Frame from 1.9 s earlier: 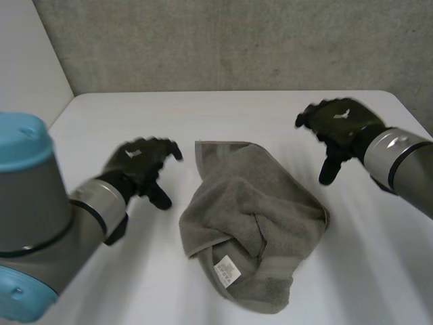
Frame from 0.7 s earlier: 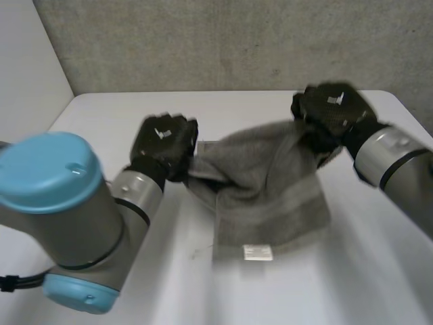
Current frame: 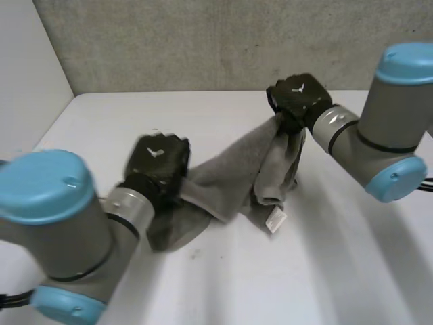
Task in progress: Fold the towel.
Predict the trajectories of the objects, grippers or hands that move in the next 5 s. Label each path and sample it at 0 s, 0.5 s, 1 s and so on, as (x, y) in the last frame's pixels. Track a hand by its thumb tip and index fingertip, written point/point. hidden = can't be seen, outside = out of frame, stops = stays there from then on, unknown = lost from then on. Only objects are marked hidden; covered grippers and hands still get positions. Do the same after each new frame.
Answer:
gray towel: (233, 185) (237, 188) (235, 188) (235, 188) (226, 179) (217, 163) (227, 186) (229, 188) (233, 189) stops
left robot hand: (177, 198)/(186, 173) (189, 181)/(202, 118) (147, 212)/(158, 162) (158, 199)/(167, 169) (151, 168)/(158, 148) (133, 141)/(140, 126) (142, 181)/(151, 168) (149, 190)/(157, 176) stops
right robot hand: (284, 129)/(275, 112) (317, 133)/(302, 81) (298, 236)/(279, 181) (289, 246)/(268, 189) (305, 186)/(290, 153) (335, 138)/(329, 117) (332, 170)/(326, 145) (335, 211)/(312, 171) (344, 237)/(318, 198) (344, 237)/(318, 201) (338, 234)/(317, 197)

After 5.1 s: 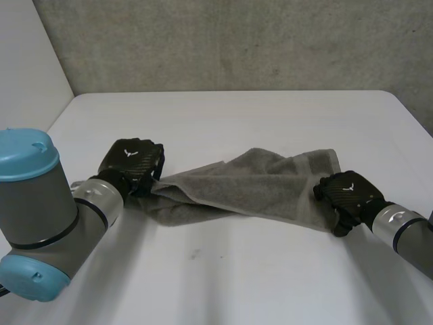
gray towel: (233, 189) (232, 187) (232, 183) (240, 166) (230, 162) (216, 161) (217, 170) (222, 183) (223, 186) (226, 178) (234, 175)
left robot hand: (147, 192)/(156, 179) (147, 192)/(156, 179) (143, 188)/(151, 176) (115, 145)/(125, 129) (114, 160)/(125, 144) (122, 193)/(132, 177) (124, 211)/(138, 189) (124, 226)/(143, 196) (125, 224)/(140, 203) (109, 201)/(122, 184) (73, 165)/(87, 145)
right robot hand: (337, 234)/(317, 196) (334, 216)/(317, 184) (350, 165)/(342, 145) (381, 117)/(368, 97) (362, 133)/(350, 113) (331, 163)/(321, 146) (337, 177)/(328, 161) (353, 187)/(345, 171) (355, 190)/(348, 175) (364, 179)/(356, 163) (398, 147)/(387, 127)

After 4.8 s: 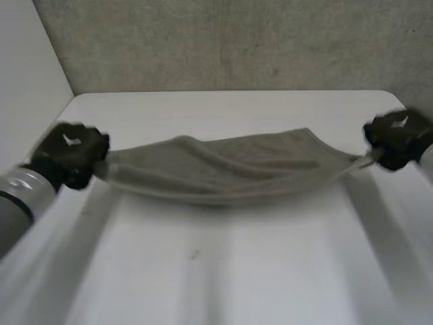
gray towel: (231, 169) (237, 184) (226, 70) (223, 107) (232, 180) (237, 184) (237, 177) (237, 177) (249, 178) (272, 182) (262, 186)
left robot hand: (88, 181)/(101, 162) (51, 141)/(66, 118) (52, 68)/(61, 46) (78, 132)/(86, 113) (85, 200)/(98, 183) (98, 183)/(110, 165) (112, 158)/(125, 126) (105, 158)/(125, 99) (115, 184)/(133, 122) (118, 187)/(136, 125) (126, 187)/(145, 125)
right robot hand: (380, 161)/(371, 144) (425, 125)/(411, 102) (405, 59)/(396, 36) (368, 127)/(358, 108) (382, 194)/(368, 177) (381, 177)/(367, 159) (362, 152)/(351, 123) (370, 158)/(359, 109) (383, 199)/(368, 167) (396, 183)/(386, 163) (280, 197)/(266, 171)

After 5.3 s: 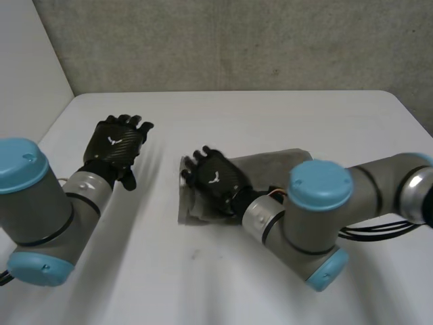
gray towel: (255, 188) (254, 188) (245, 187) (228, 186) (228, 186) (226, 187) (222, 188) (223, 187) (223, 190) (223, 194) hidden
left robot hand: (131, 187)/(151, 125) (184, 181)/(202, 118) (173, 179)/(189, 112) (161, 162)/(174, 92) (207, 175)/(225, 112) (216, 210)/(232, 155) (186, 189)/(199, 124) (140, 132)/(149, 47) (114, 147)/(116, 61) (112, 153)/(112, 69) (110, 153)/(109, 68)
right robot hand: (202, 207)/(184, 176) (310, 204)/(291, 163) (290, 194)/(273, 171) (228, 207)/(205, 171) (286, 178)/(273, 124) (267, 197)/(252, 151) (263, 172)/(250, 120) (319, 115)/(314, 46) (340, 128)/(336, 59) (336, 129)/(329, 60) (338, 126)/(330, 55)
human hand: outside outside outside outside outside outside outside outside (333, 178)/(329, 168) (265, 170)/(261, 159) outside

